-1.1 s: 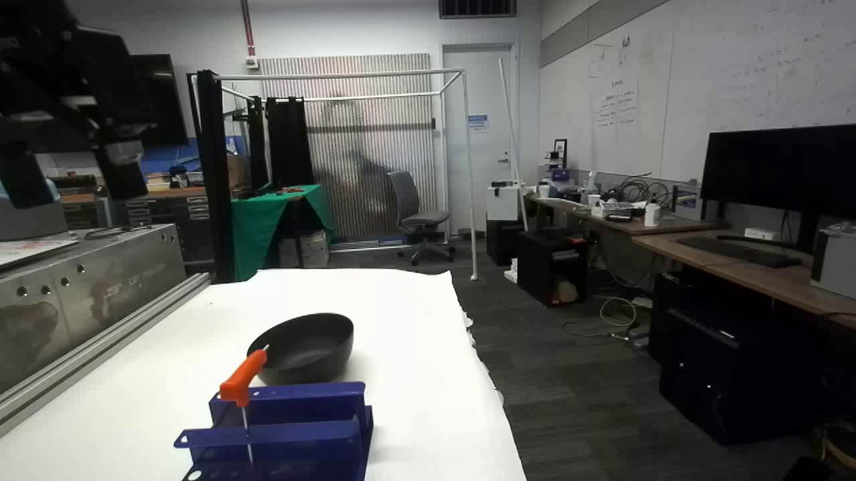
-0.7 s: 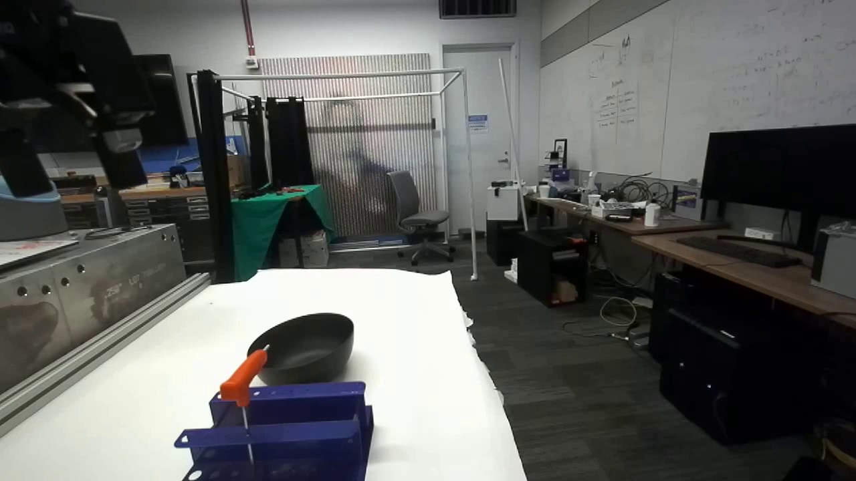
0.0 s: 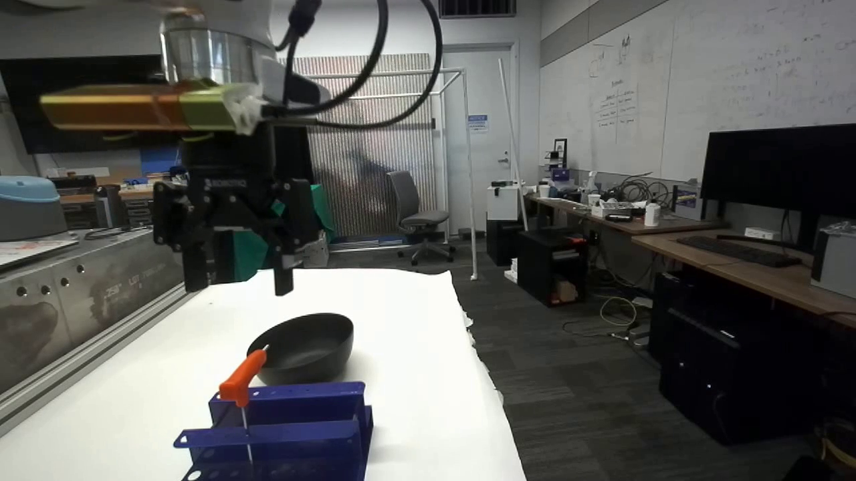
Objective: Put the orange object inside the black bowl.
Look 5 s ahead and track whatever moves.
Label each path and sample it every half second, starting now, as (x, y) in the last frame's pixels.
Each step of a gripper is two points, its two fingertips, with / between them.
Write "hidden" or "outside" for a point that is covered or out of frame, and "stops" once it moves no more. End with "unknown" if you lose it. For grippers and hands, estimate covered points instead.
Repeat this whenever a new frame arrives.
orange T-handle hex key: (245, 394) (245, 394) (245, 394) (247, 395) (254, 355) (264, 294) (267, 248) (282, 286) (303, 319) (326, 337) (332, 343)
blue metal tool rack: (278, 444) (278, 444) (278, 444) (280, 444) (292, 433) (308, 418) stops
black two-finger gripper: (198, 290)/(284, 294) (207, 351)/(297, 354) (209, 370)/(294, 375) (226, 388)/(279, 391) (240, 348)/(271, 350) (249, 276)/(270, 278) (259, 233)/(276, 238) (276, 275)/(290, 280) (289, 312)/(306, 318) (297, 332)/(323, 340) (300, 305)/(322, 316)

